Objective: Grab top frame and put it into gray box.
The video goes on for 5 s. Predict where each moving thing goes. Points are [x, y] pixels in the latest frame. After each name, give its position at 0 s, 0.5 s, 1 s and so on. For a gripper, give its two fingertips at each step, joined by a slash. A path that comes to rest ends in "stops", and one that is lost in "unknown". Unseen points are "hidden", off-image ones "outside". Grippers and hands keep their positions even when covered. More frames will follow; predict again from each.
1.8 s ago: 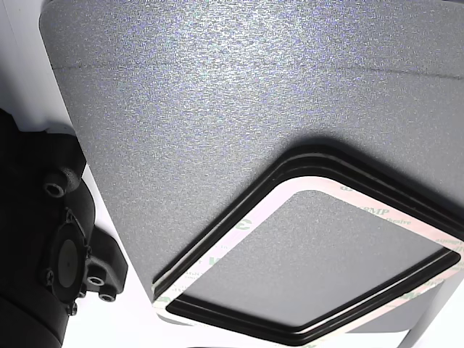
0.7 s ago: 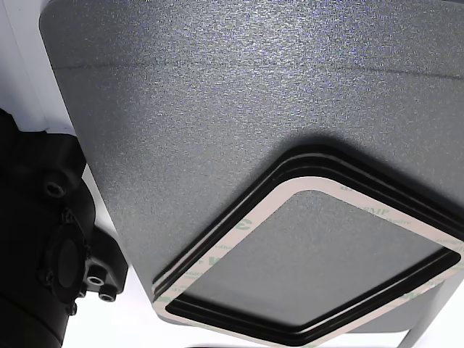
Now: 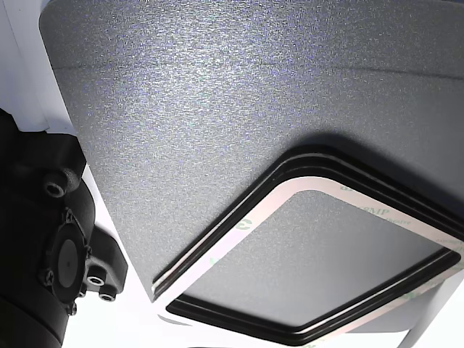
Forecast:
black frame with adhesive backing: [310, 269] [310, 269] [310, 269] [310, 269] [310, 269] [310, 269] [311, 269] [311, 269] [312, 268] [311, 291] hidden
black robot gripper: outside outside outside [431, 309]/[455, 332] [438, 300]/[457, 319] [432, 286]/[448, 303] [430, 280]/[444, 294] [431, 278]/[442, 290] [432, 277]/[441, 286] [429, 302]/[436, 311] outside

